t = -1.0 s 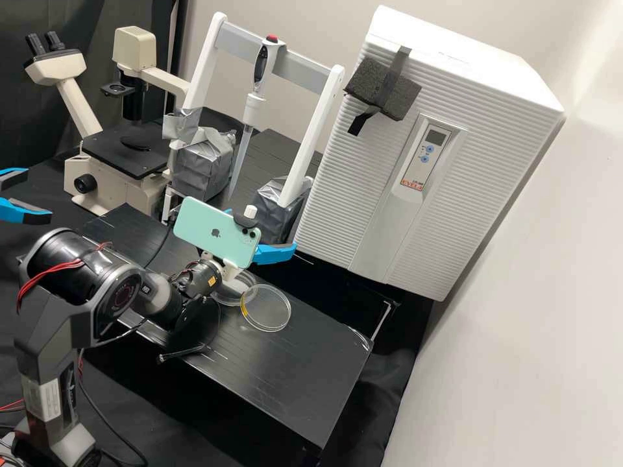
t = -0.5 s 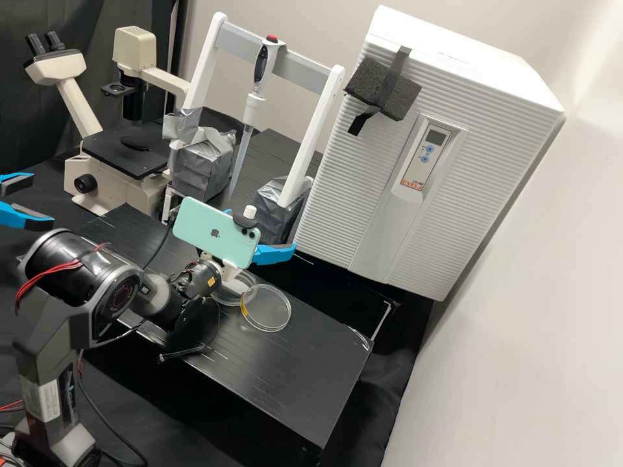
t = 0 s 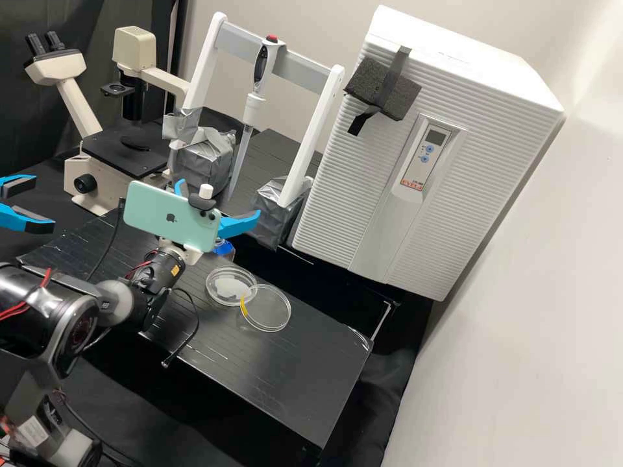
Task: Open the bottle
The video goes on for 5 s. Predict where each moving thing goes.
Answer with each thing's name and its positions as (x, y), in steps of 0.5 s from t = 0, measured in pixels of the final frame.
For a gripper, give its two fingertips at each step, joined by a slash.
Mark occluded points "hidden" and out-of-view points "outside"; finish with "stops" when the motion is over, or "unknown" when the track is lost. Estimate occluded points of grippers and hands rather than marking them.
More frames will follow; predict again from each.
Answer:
white bottle cap: hidden (216, 227) (216, 227) (216, 227) (216, 227) (216, 227) (216, 227) (216, 227) (218, 227) (218, 224) (221, 215)
robot's left gripper: (47, 223)/(30, 182) (47, 223)/(30, 182) (49, 217)/(31, 177) (51, 218)/(34, 178) (51, 218)/(33, 178) (52, 223)/(35, 181) (52, 223)/(35, 181) (52, 220)/(34, 180) (54, 219)/(36, 179) (53, 215)/(33, 175) (50, 191)/(14, 155)
robot's right gripper: (264, 221)/(176, 182) (247, 227)/(160, 198) (251, 225)/(166, 197) (222, 220)/(200, 213) (227, 223)/(206, 215) (228, 223)/(207, 216) (228, 222)/(207, 215) (229, 213)/(207, 205) (221, 214)/(197, 205) (186, 244)/(162, 237) (218, 264)/(126, 238)

